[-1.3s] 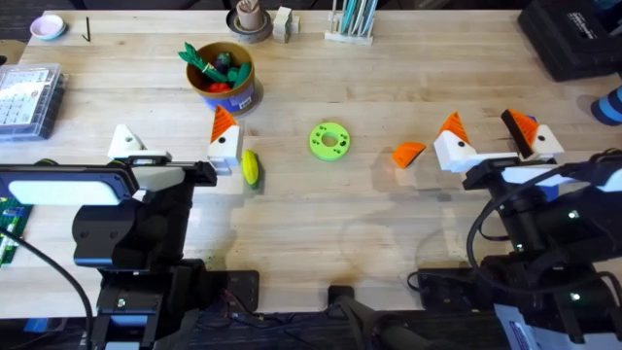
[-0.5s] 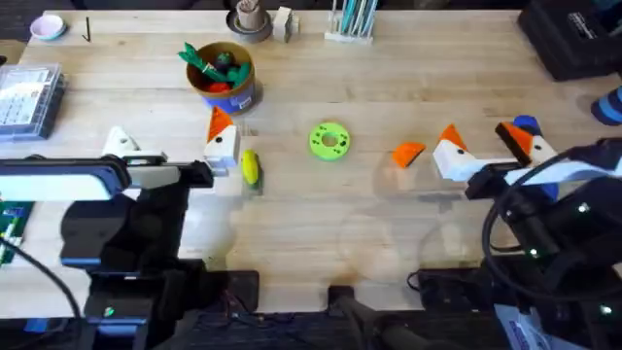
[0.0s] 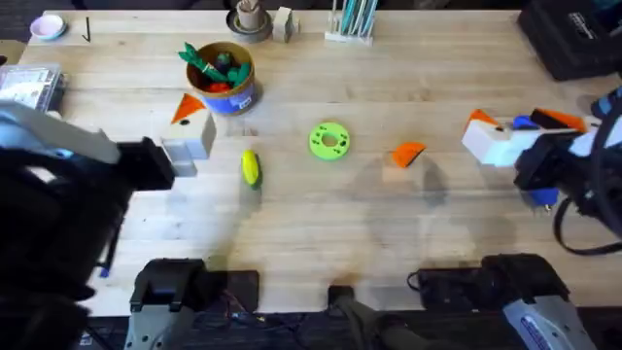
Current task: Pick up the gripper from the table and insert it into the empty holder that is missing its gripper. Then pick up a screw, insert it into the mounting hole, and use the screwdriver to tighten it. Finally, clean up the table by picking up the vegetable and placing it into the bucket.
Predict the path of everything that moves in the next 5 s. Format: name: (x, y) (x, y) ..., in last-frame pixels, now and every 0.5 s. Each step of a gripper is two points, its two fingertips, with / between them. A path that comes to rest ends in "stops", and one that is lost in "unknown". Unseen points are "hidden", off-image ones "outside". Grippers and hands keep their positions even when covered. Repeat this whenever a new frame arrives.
left gripper: (52, 113)/(186, 93) (63, 111)/(190, 94) (73, 109)/(195, 95) (83, 107)/(199, 96) (140, 142)/(239, 130) (172, 160)/(253, 156) (172, 152)/(258, 146) (174, 115)/(272, 116) (190, 78)/(293, 96) (177, 69)/(284, 86) (150, 58)/(266, 72)
right gripper: (476, 109)/(535, 110) (481, 101)/(543, 102) (487, 94)/(550, 94) (492, 87)/(558, 86) (492, 87)/(558, 86) (492, 87)/(558, 86) (492, 87)/(558, 86) (489, 94)/(554, 93) (475, 135)/(535, 139) (470, 159)/(528, 165) (467, 173)/(525, 181)

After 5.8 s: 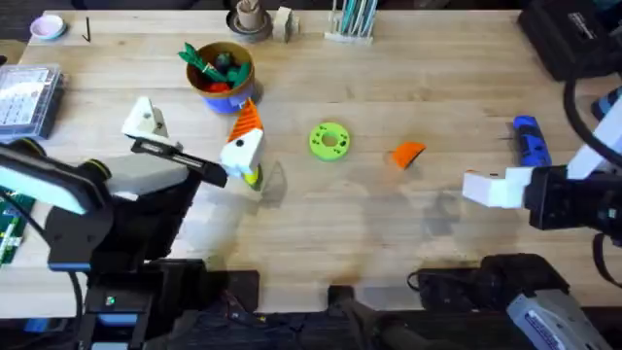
left gripper: (146, 97)/(250, 98) (158, 115)/(252, 114) (162, 121)/(253, 119) (162, 121)/(253, 119) (162, 121)/(253, 119) (185, 124)/(269, 139) (222, 130)/(297, 172) (247, 135)/(315, 197) (256, 140)/(318, 208) stops
right gripper: (467, 173)/(525, 181) (467, 173)/(525, 181) (467, 173)/(525, 181) (467, 173)/(525, 181) (467, 173)/(525, 181) (465, 160)/(521, 167) (462, 138)/(515, 144) (443, 132)/(492, 133) (402, 153)/(444, 140) (392, 159)/(428, 143) (400, 157)/(419, 147)

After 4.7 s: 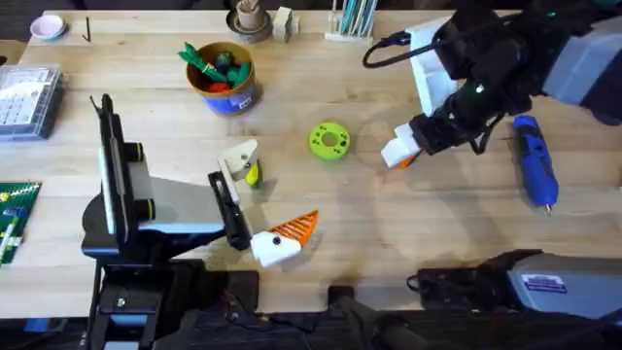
orange gripper finger: (408, 154) (408, 154) (420, 134) (411, 130) (359, 141) (314, 161) (291, 178) (284, 176) (278, 171) (272, 166) (262, 163)
left gripper: (258, 141)/(319, 210) (258, 141)/(319, 210) (258, 141)/(319, 210) (258, 141)/(319, 210) (258, 141)/(319, 210) (260, 144)/(320, 215) (265, 149)/(321, 225) (268, 153)/(321, 232) (264, 149)/(319, 225) (259, 146)/(317, 219) (255, 143)/(316, 210)
right gripper: (392, 159)/(426, 143) (405, 155)/(414, 150) (416, 136)/(425, 132) (410, 129)/(416, 129) (356, 141)/(359, 145) (313, 160)/(316, 166) (295, 175)/(299, 181) (289, 171)/(293, 178) (279, 166)/(284, 176) (270, 161)/(275, 173) (259, 159)/(263, 170)

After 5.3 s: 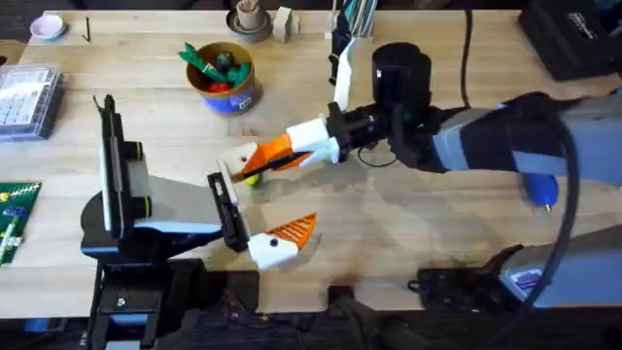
orange gripper finger: (257, 161) (254, 161) (248, 158) (251, 160) (262, 170) (268, 172) stops
left gripper: (257, 144)/(317, 213) (254, 141)/(315, 208) (247, 137)/(312, 200) (251, 140)/(314, 205) (264, 149)/(319, 226) (276, 157)/(321, 233) (302, 172)/(321, 233) stops
right gripper: (253, 158)/(258, 169) (250, 157)/(255, 168) (243, 153)/(248, 163) (246, 156)/(251, 166) (253, 166)/(259, 180) (257, 158)/(267, 177) (300, 104)/(305, 122) (344, 40)/(348, 57) (360, 37)/(367, 49) (362, 92)/(369, 98) (351, 131)/(363, 131)

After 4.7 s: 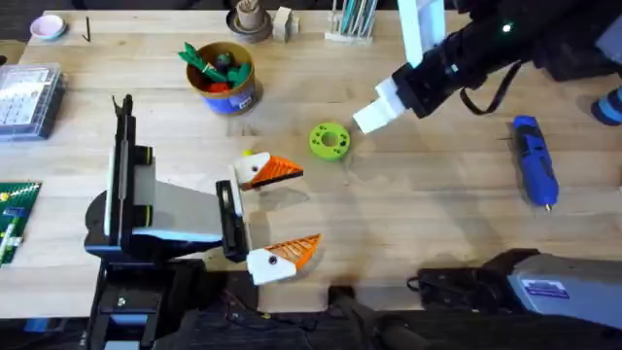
right gripper: (358, 123)/(367, 128) (346, 136)/(359, 133) (334, 148)/(351, 137) (332, 150)/(346, 140) (335, 148)/(344, 142) (336, 147)/(342, 142) (336, 145)/(341, 141) (340, 139)/(345, 135) (344, 128)/(349, 125) (348, 117)/(353, 114) (318, 120)/(323, 119)

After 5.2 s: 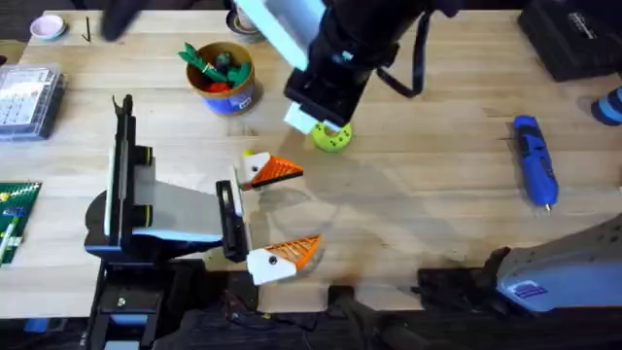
right gripper: (296, 125)/(301, 124) (256, 163)/(260, 163) (254, 166)/(259, 166) (253, 169)/(258, 169) (252, 172)/(257, 172) (250, 171)/(255, 171) (251, 173)/(256, 173) (252, 174)/(257, 174) (252, 175)/(257, 175) (252, 176)/(257, 176) (221, 181)/(245, 188)

